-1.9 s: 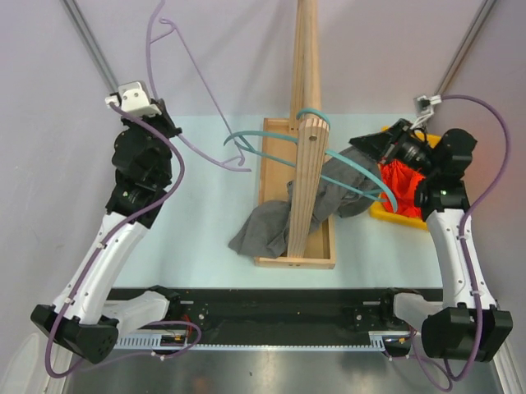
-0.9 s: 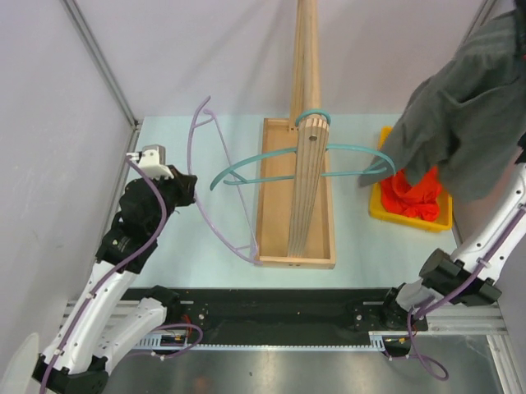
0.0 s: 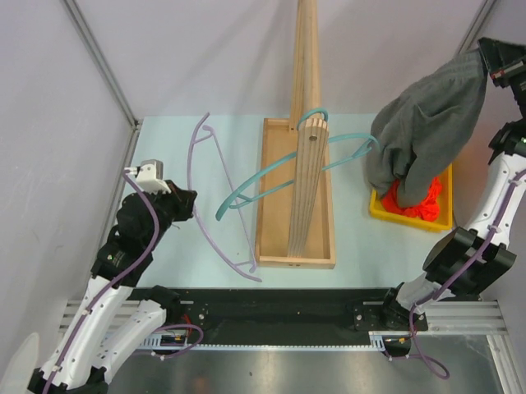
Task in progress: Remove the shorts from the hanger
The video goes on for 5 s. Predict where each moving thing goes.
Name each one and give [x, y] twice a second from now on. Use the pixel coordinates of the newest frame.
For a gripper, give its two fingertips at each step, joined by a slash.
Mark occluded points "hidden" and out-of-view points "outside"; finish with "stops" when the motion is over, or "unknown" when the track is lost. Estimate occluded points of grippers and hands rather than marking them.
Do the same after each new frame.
grey shorts: [424, 130] [445, 150] [409, 174] [403, 186] [399, 195] [398, 195] [398, 195] [403, 190] stops
purple hanger: [215, 202] [214, 203] [214, 205] [215, 208] [215, 209] [216, 211] [217, 212] [217, 213] [216, 213] [216, 215] [216, 217]
robot's left gripper: [194, 192]/[194, 192] [193, 193]/[193, 193] [193, 194]/[193, 194] [194, 197]/[195, 197] [195, 198]/[196, 198] [197, 199]/[197, 199] [198, 201]/[198, 201] [198, 201]/[198, 201] [197, 201]/[198, 201] [196, 204]/[196, 204] [196, 205]/[196, 205]
robot's right gripper: [485, 38]/[485, 38] [512, 67]/[512, 67] [428, 98]/[428, 98] [421, 163]/[422, 164] [397, 148]/[423, 162] [362, 174]/[387, 186] [367, 200]/[389, 216] [387, 194]/[407, 209] [387, 192]/[409, 206] [387, 172]/[406, 186] [391, 177]/[410, 192]

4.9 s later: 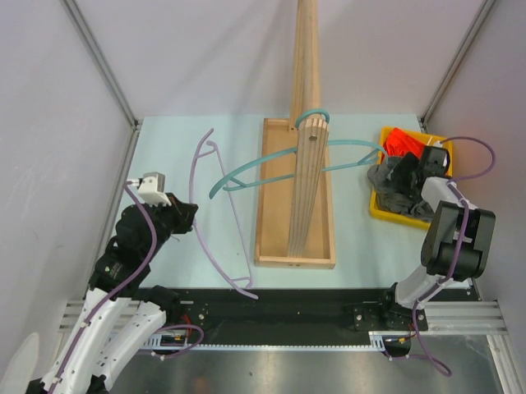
purple hanger: [215, 217] [219, 219] [226, 223] [243, 224] [260, 224] [265, 228] [266, 232] [266, 234] [271, 227] [318, 181] [352, 124]
teal hanger: [299, 161] [299, 161] [300, 161] [305, 161] [309, 162] [297, 163] [299, 160] [305, 161] [311, 161] stops
robot's left gripper: [195, 205]/[196, 205] [196, 206]/[196, 206] [208, 211]/[208, 211] [223, 208]/[224, 208] [245, 206]/[246, 206] [255, 213]/[255, 213] [258, 215]/[258, 215] [257, 217]/[258, 217] [249, 212]/[265, 217] [228, 207]/[245, 211] [221, 217]/[238, 221]
robot's right gripper: [389, 179]/[406, 193] [426, 165]/[447, 184] [406, 192]/[423, 211] [410, 166]/[429, 185] [315, 172]/[331, 178] [294, 173]/[303, 179] [293, 175]/[298, 179] [292, 178]/[292, 179] [303, 179]/[304, 179] [369, 144]/[369, 145] [448, 105]/[448, 105]

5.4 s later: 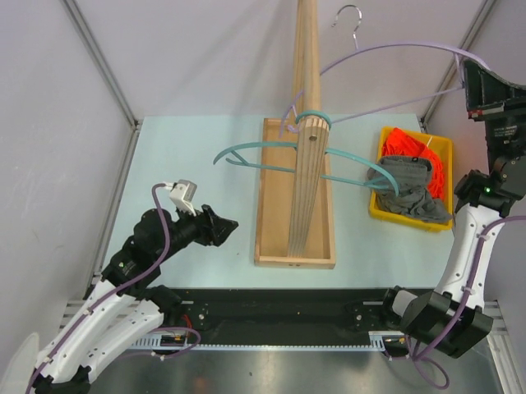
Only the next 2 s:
purple hanger: [376, 76] [357, 86] [334, 85] [305, 81] [338, 71]
teal hanger: [307, 161] [303, 161] [300, 162] [298, 164] [296, 167]
robot's left gripper: [221, 218]/[237, 222] [221, 218]/[237, 222] [223, 222]/[239, 226] [234, 227]/[249, 232] [247, 241]/[260, 247]
robot's right gripper: [471, 58]/[471, 58] [428, 63]/[429, 63] [410, 83]/[416, 84] [386, 137]/[403, 152] [333, 228]/[353, 237]

